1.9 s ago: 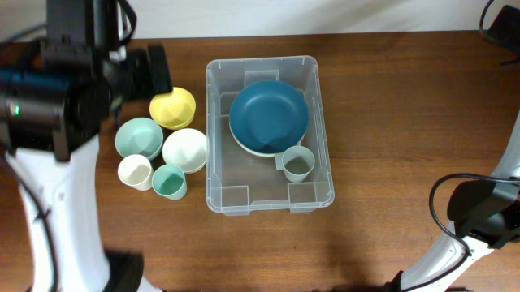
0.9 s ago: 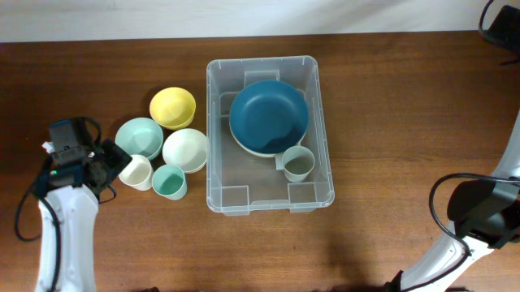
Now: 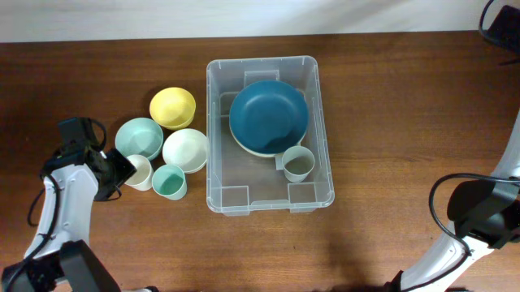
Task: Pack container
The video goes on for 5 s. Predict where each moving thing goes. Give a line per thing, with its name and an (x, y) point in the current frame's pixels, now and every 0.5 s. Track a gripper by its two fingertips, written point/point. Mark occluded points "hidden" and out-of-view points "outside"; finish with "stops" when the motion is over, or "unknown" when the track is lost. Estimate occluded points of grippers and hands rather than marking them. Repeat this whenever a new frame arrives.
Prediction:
cream cup: (136, 172) (133, 165) (137, 132) (235, 134) (295, 140) (296, 151) (296, 159) stops
robot's left gripper: (116, 184)/(129, 172) (123, 183)/(123, 183) (128, 118)/(128, 118) (260, 107)/(261, 107) (282, 134)/(282, 134) (283, 141)/(283, 141) (274, 138)/(292, 147) (202, 118)/(226, 120) (133, 157)/(159, 149) (152, 191)/(176, 184) (167, 194)/(168, 194)

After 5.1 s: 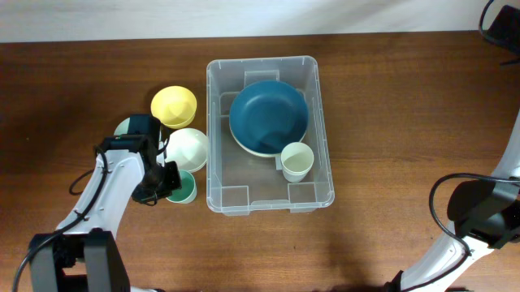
green cup: (180, 187) (230, 158) (281, 130) (293, 148) (298, 156) stops
robot's left gripper: (168, 194)/(168, 194) (165, 146)/(165, 146) (261, 110)/(261, 111) (280, 147)/(280, 147) (265, 142)/(285, 150) (143, 97)/(168, 92) (96, 133)/(121, 116) (117, 151)/(139, 137) (122, 154)/(140, 142) (129, 151)/(129, 151) (113, 155)/(113, 155)

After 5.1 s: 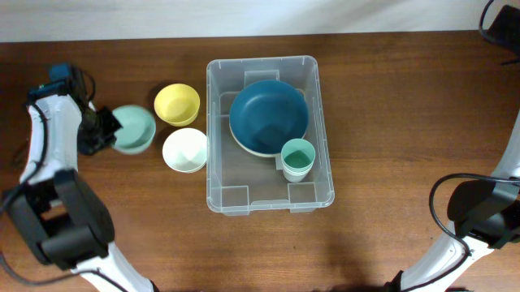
mint green bowl: (132, 129) (213, 110) (254, 145) (243, 179) (244, 178) stops
white bowl: (185, 150) (185, 150) (185, 150) (185, 150) (186, 150) (186, 150) (184, 148) (176, 137) (178, 121) (231, 129) (244, 151)
robot's left gripper: (115, 144)/(115, 144) (191, 117)/(191, 117) (231, 145)/(231, 145) (219, 156)/(245, 158) (171, 125)/(199, 120) (147, 141)/(172, 133) (163, 164)/(177, 159) (161, 174)/(161, 174) (155, 123)/(155, 123) (217, 132)/(217, 132) (226, 153)/(226, 153)

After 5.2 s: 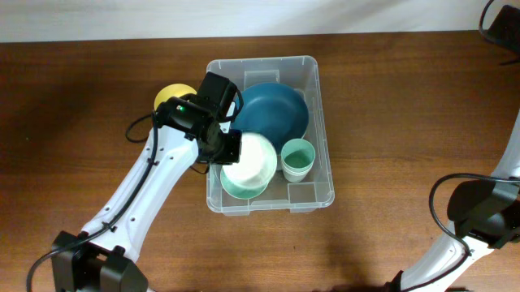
white bowl: (249, 161) (243, 178) (243, 178) (243, 178) (243, 178) (243, 178) hidden hidden hidden hidden hidden
yellow bowl: (177, 105) hidden (177, 105) (177, 105) (178, 110) (175, 101) (197, 126) (220, 152) (243, 178) stops
robot's left gripper: (222, 155)/(232, 156) (203, 140)/(215, 140) (137, 110)/(161, 98) (157, 123)/(175, 110) (163, 124)/(163, 124) (157, 112)/(157, 112) (219, 137)/(219, 137) (206, 151)/(234, 150) (173, 124)/(208, 119) (99, 116)/(140, 96) (99, 116)/(139, 96)

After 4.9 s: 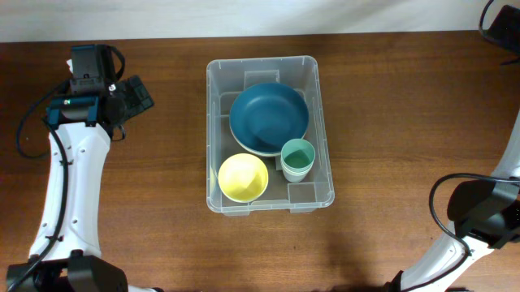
robot's right gripper: (502, 28)/outside (502, 28)/outside (502, 28)/outside (513, 17)/outside outside (492, 146)/outside (424, 159)/(475, 169) (396, 166)/(447, 168) (387, 168)/(437, 166) (376, 175)/(422, 172) (376, 178)/(420, 176)

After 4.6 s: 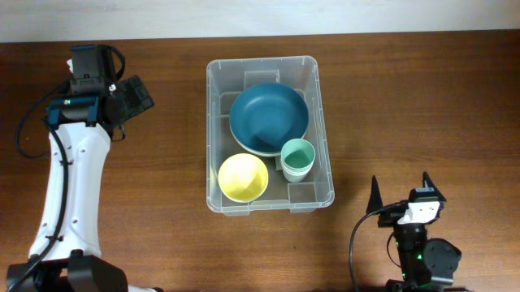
robot's left gripper: (99, 116)/(139, 96) (99, 116)/(139, 96) (99, 116)/(139, 96) (99, 116)/(139, 96) (99, 116)/(139, 96) (96, 128)/(138, 108) (50, 202)/(105, 172) (34, 255)/(88, 221) (67, 200)/(109, 174) (101, 183)/(140, 168) (119, 183)/(157, 173)

